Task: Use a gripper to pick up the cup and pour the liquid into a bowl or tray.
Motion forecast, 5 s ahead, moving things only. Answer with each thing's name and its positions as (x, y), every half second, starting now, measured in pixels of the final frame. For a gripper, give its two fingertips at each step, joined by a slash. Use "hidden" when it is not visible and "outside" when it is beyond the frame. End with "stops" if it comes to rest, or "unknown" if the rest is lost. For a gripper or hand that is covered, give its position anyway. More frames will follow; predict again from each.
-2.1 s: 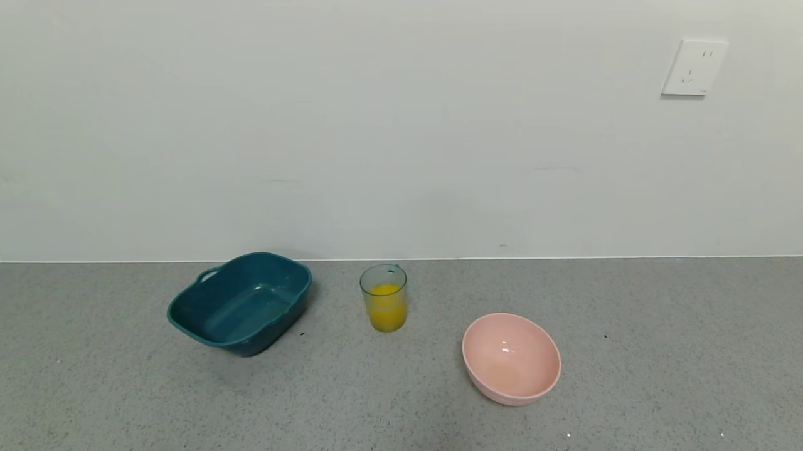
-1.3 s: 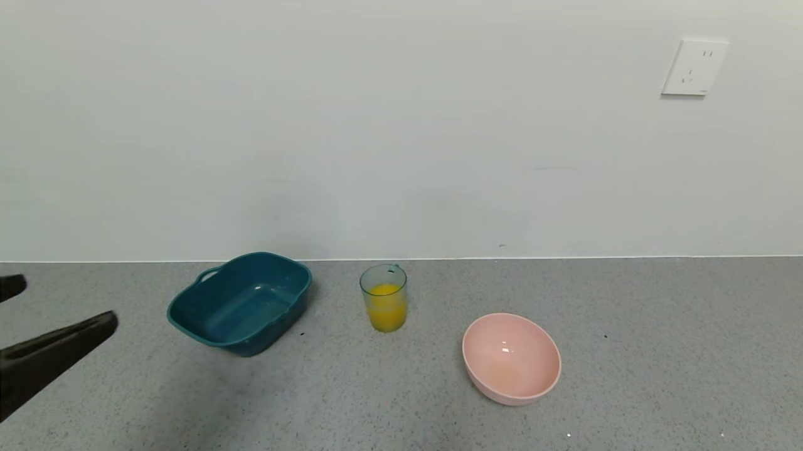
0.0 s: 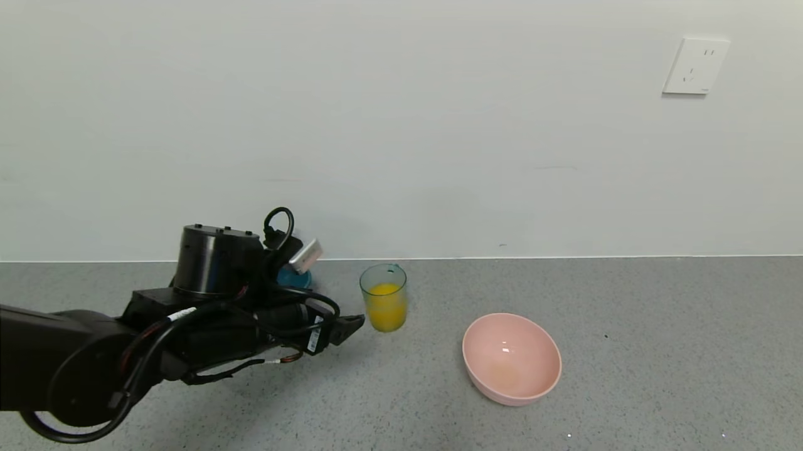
robot's left gripper: (303, 291)/(355, 315) (330, 304)/(378, 324) (345, 309)/(391, 326) (355, 313)/(400, 326) (359, 309)/(403, 320) (361, 300)/(405, 310) (362, 300)/(405, 309) (363, 298)/(406, 307) (364, 293)/(407, 302) (368, 294)/(402, 301) (368, 295)/(401, 301)

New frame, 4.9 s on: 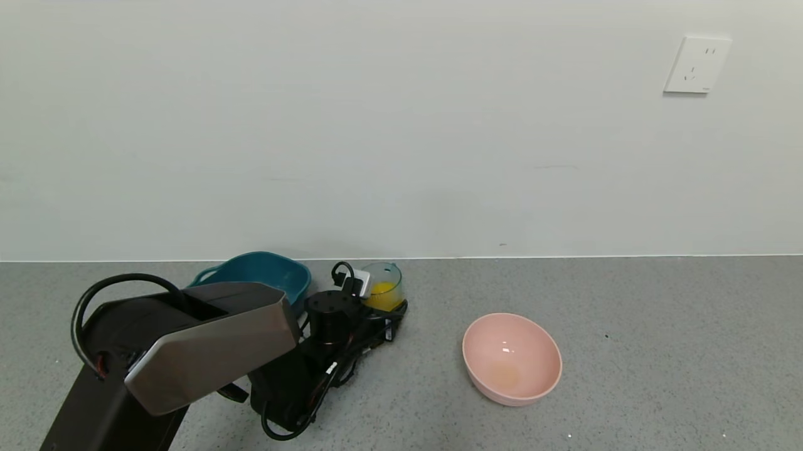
clear blue-tinted cup: (383, 296) (381, 293) (382, 279) (383, 263) (393, 257) (406, 255) (418, 258) (429, 263) (440, 269) (449, 275) (455, 279)
robot's left gripper: (368, 295)/(401, 301) (367, 292)/(399, 299) (362, 277)/(396, 283) (362, 259)/(398, 268) (375, 254)/(411, 268) (386, 250)/(423, 268) (395, 252)/(431, 272) (402, 255)/(437, 277) (416, 260)/(449, 286) (424, 264)/(456, 292) (431, 269)/(461, 299)

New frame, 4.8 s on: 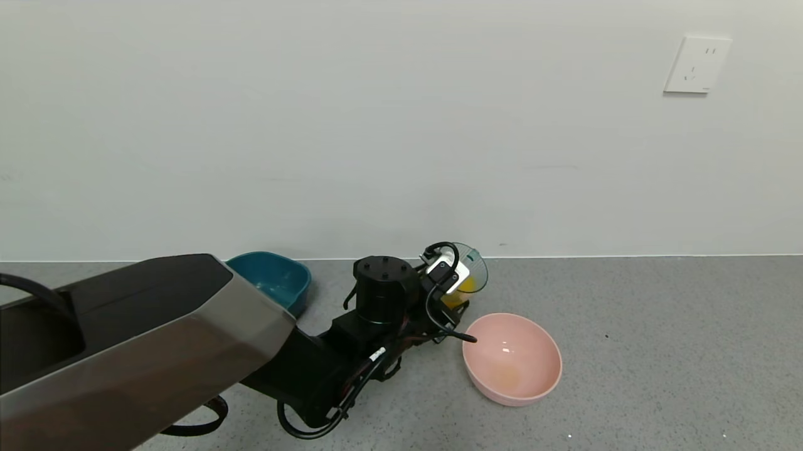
clear blue-tinted cup: (454, 278) (456, 281) (460, 288) (462, 288) (463, 287) (465, 287) (470, 290) stops
robot's left gripper: (428, 267)/(460, 296) (432, 270)/(461, 301) (436, 274)/(463, 308) (441, 270)/(464, 306) (442, 269)/(463, 306) stops

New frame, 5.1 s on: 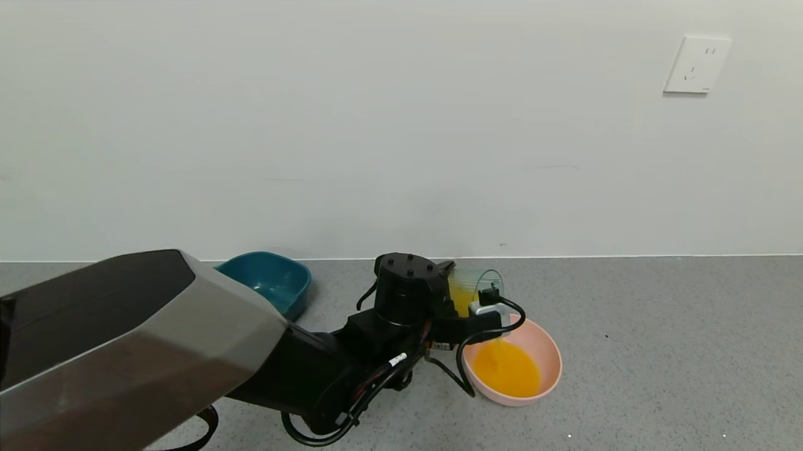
clear blue-tinted cup: (473, 292) (474, 290) (477, 289) (479, 287) (480, 284) (481, 283) (483, 281) (485, 281) (488, 282) (483, 270) (472, 250)
robot's left gripper: (448, 265)/(454, 306) (449, 263)/(456, 304) (450, 261)/(455, 302) (454, 258)/(455, 299) (457, 252)/(455, 292) (461, 249)/(455, 289) (466, 250)/(456, 288) (476, 248)/(462, 286) (478, 250)/(463, 288) (472, 241)/(461, 280) (449, 219)/(459, 260)

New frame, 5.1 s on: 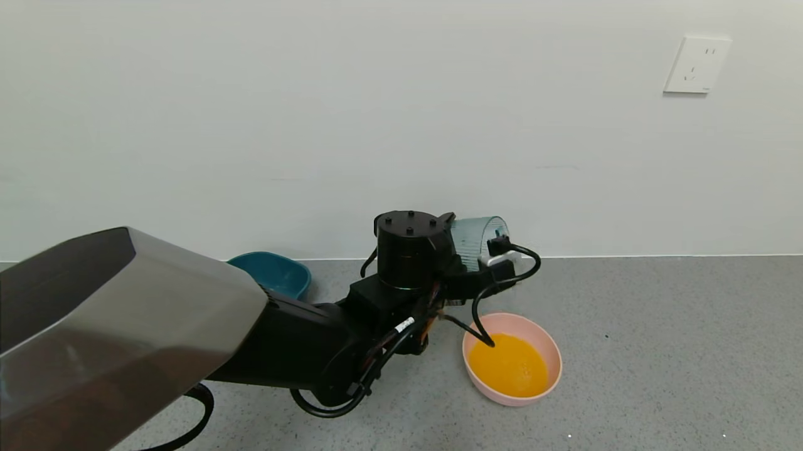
clear blue-tinted cup: (470, 247) (454, 242) (428, 217) (412, 223) (397, 235) (396, 249) (402, 262) (399, 276) (396, 283) (394, 291) (395, 294)
robot's left gripper: (446, 219)/(459, 260) (423, 225)/(452, 258) (397, 210)/(438, 232) (374, 207)/(419, 217) (372, 238)/(416, 250) (375, 252)/(417, 260) (383, 271)/(422, 278) (379, 281)/(416, 285) (378, 286)/(414, 289) (377, 294)/(412, 295) (377, 297)/(412, 298)

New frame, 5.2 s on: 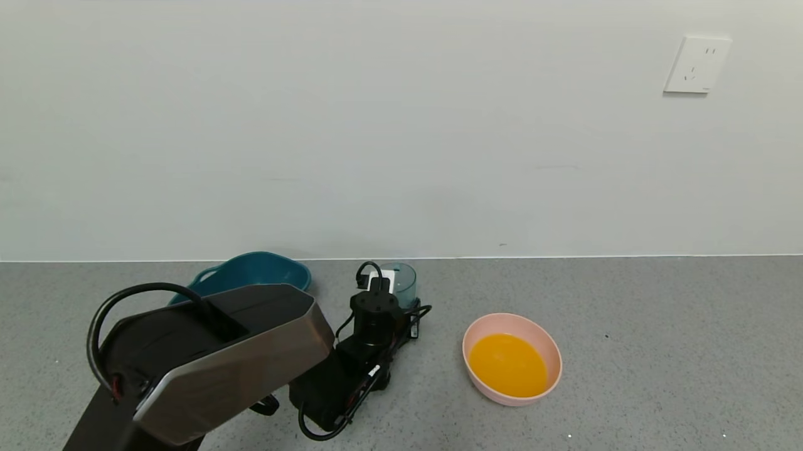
robot's left gripper: (377, 298)/(412, 299) (375, 299)/(417, 301) (370, 298)/(416, 301) (351, 276)/(405, 283) (301, 241)/(376, 256) (142, 209)/(238, 223) outside outside outside outside outside

